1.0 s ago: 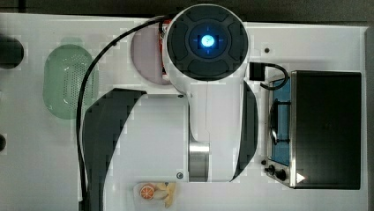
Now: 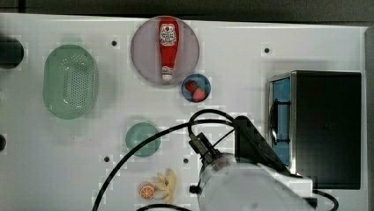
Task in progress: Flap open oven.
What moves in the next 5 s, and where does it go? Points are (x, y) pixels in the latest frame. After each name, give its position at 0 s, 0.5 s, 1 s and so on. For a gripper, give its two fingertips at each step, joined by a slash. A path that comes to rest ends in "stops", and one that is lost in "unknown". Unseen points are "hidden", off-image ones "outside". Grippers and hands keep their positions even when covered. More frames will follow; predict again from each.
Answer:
blue oven door with black handle: (280, 121) (280, 121) (280, 121) (280, 121) (280, 121) (280, 121) (280, 121) (280, 121) (276, 121) (261, 121) (251, 120)
gripper: (223, 171)/(207, 149) (222, 165)/(214, 154) (250, 149)/(238, 141) (284, 143)/(274, 138) (296, 132)/(286, 129) (291, 131)/(281, 129) (292, 129)/(282, 127) (291, 127)/(281, 126) (281, 123)/(271, 124) (250, 120)/(243, 121) (231, 123)/(225, 124)

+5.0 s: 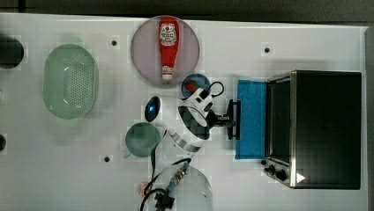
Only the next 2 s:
gripper: (231, 123)/(225, 124) (228, 124)/(222, 125) (224, 124)/(216, 123) (201, 110)/(194, 103) (219, 105)/(209, 95)

